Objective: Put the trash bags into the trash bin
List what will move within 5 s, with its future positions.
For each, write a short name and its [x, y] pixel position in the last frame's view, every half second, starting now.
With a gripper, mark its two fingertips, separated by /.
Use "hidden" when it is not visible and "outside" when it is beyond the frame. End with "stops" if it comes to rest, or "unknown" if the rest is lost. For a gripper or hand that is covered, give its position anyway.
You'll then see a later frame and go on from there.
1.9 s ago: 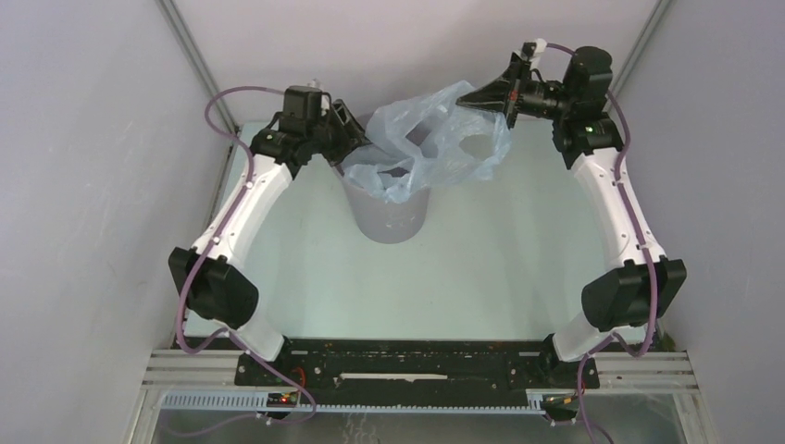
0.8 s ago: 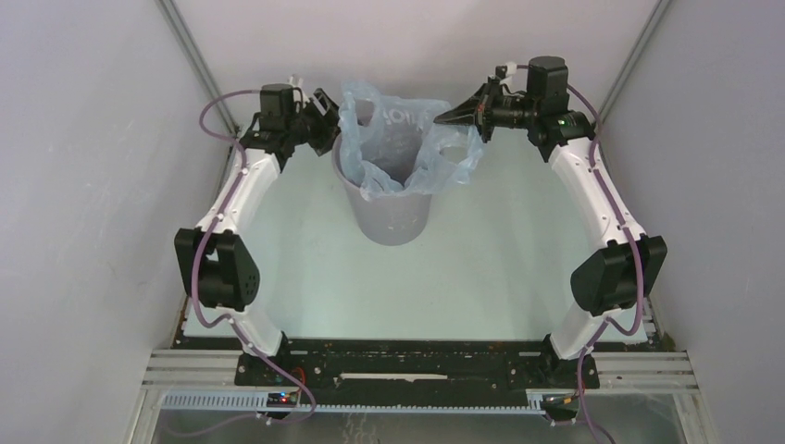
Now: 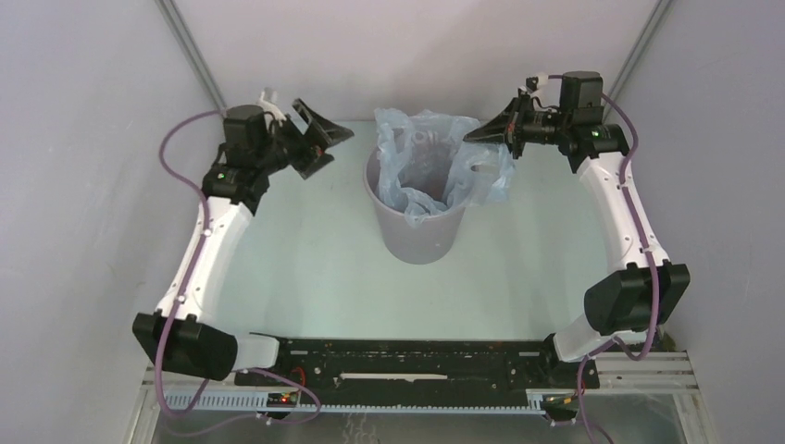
translucent blue trash bag: [438, 164] [438, 164] [438, 165] [439, 165] [434, 163] [424, 162] stops
robot's left gripper: [335, 156]/[352, 134] [345, 114]/[375, 107] [375, 138]/[405, 132] [382, 133]/[382, 133] [376, 129]/[376, 129] [365, 145]/[365, 145] [349, 143]/[349, 143] [338, 146]/[352, 134] [352, 139]/[371, 119] [353, 134]/[355, 132] [379, 153]/[379, 153]
robot's right gripper: [465, 138]/[465, 138] [464, 140]/[464, 140] [460, 142]/[460, 142] [468, 131]/[482, 148] [463, 175]/[492, 181] [475, 147]/[480, 147] [462, 153]/[462, 153] [481, 147]/[483, 149] [467, 137]/[483, 150] [464, 142]/[486, 159] [462, 130]/[491, 141]

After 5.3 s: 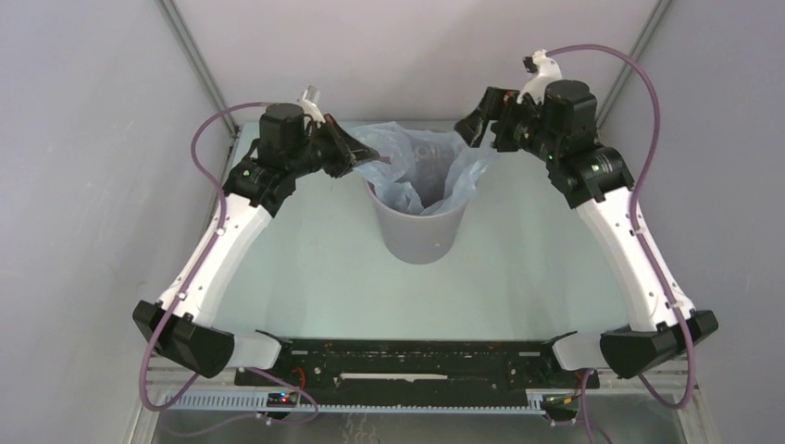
translucent blue trash bag: [423, 166] [422, 166] [423, 163] [424, 160] [422, 157] [420, 158] [419, 159] [418, 165] [422, 176] [417, 184] [419, 192]
robot's left gripper: [377, 154]/[377, 154] [375, 151]/[375, 151] [366, 150]/[374, 142] [353, 140]/[353, 140] [344, 133]/[344, 133] [335, 128]/[335, 128] [342, 157]/[342, 157] [345, 185]/[345, 185] [340, 202]/[340, 202] [320, 206]/[320, 206] [320, 217]/[320, 217]
robot's right gripper: [460, 123]/[494, 125] [470, 135]/[501, 150] [467, 161]/[494, 168] [489, 148]/[495, 150] [494, 146]/[496, 147] [500, 147]/[500, 147] [494, 167]/[494, 167] [490, 191]/[491, 192] [512, 188]/[514, 190] [523, 195]/[523, 195] [527, 210]/[527, 210]

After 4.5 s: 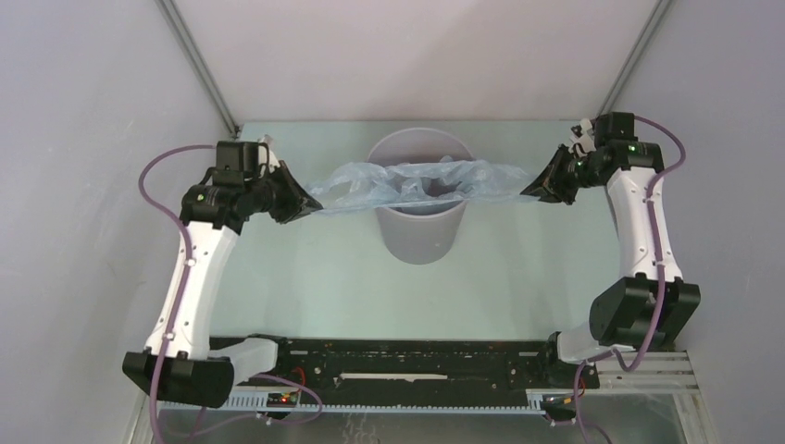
translucent blue trash bag: [417, 184] [419, 192] [421, 199] [422, 196] [423, 192] [424, 191] [424, 192] [422, 193] [422, 193] [422, 185] [420, 181]
robot's left gripper: [320, 206]/[320, 206] [320, 217]/[320, 217] [319, 223]/[319, 223] [325, 200]/[325, 200] [320, 200]/[341, 186] [295, 201]/[322, 186] [328, 154]/[350, 147] [351, 177]/[366, 174] [357, 179]/[363, 178] [351, 168]/[354, 167] [354, 156]/[354, 156]
robot's right gripper: [523, 196]/[523, 196] [527, 210]/[527, 210] [528, 219]/[528, 219] [521, 198]/[524, 200] [496, 192]/[515, 201] [515, 199]/[537, 211] [491, 149]/[508, 149] [473, 164]/[479, 164] [474, 163]/[474, 163] [470, 147]/[470, 147] [468, 138]/[468, 138]

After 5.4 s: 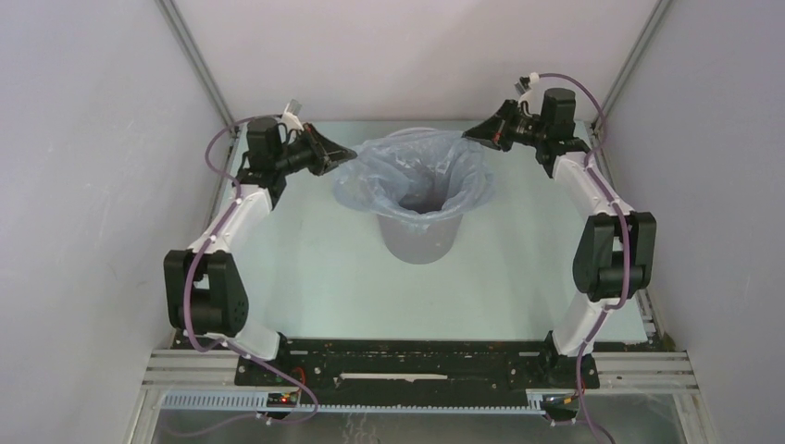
robot's left gripper: [355, 154]/[355, 154] [356, 153]/[356, 153] [356, 178]/[357, 176] [324, 188]/[345, 168] [340, 221]/[353, 209] [356, 227]/[357, 226] [362, 222]/[366, 218] [370, 227]/[376, 222] stops
robot's right gripper: [464, 134]/[464, 134] [461, 130]/[461, 130] [462, 144]/[465, 151] [509, 152]/[525, 169] [480, 198]/[485, 204] [474, 204]/[474, 204] [485, 197]/[493, 207] [479, 131]/[502, 138] [404, 191]/[418, 187] [408, 212]/[419, 208] [388, 213]/[409, 208]

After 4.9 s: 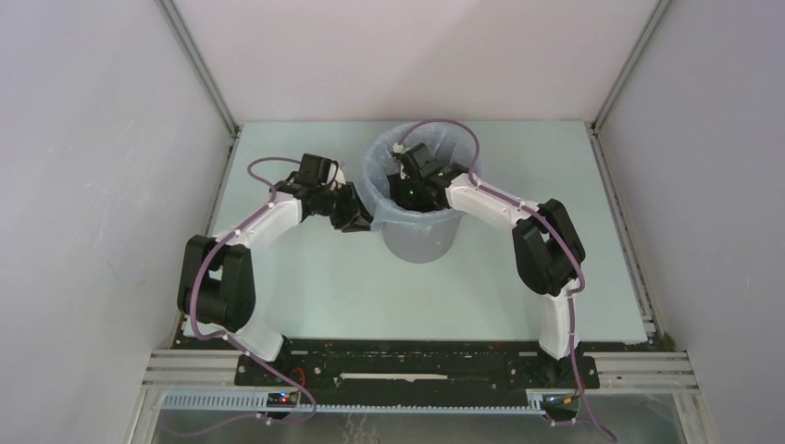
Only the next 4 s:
robot's left gripper: [372, 228]/[376, 225] [372, 228]/[377, 225] [372, 230]/[377, 227] [372, 231]/[376, 228] [372, 233]/[376, 230] [373, 228]/[378, 225] [370, 230]/[378, 225] [344, 223]/[368, 211] [278, 171]/[310, 157]
robot's right gripper: [392, 215]/[412, 211] [402, 200]/[425, 195] [402, 183]/[417, 180] [381, 190]/[401, 186] [412, 201]/[433, 194] [408, 215]/[427, 209] [401, 190]/[427, 183] [415, 161]/[447, 154] [500, 133]/[542, 128]

